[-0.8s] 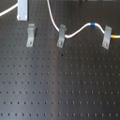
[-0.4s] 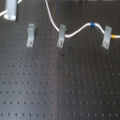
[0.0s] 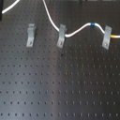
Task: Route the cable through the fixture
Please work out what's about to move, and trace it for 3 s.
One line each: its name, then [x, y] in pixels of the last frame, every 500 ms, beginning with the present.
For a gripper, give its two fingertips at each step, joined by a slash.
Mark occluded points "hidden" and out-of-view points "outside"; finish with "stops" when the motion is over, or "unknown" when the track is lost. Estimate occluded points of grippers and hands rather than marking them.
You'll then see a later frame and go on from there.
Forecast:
white cable with colored bands: [62, 34] [60, 32] [58, 31] [58, 33] [58, 34] [59, 34] [60, 34]
robot gripper: outside outside [28, 4]/[30, 2] [25, 3]/[26, 2] [25, 10]/[27, 9] [26, 17]/[28, 16] [26, 24]/[28, 23]

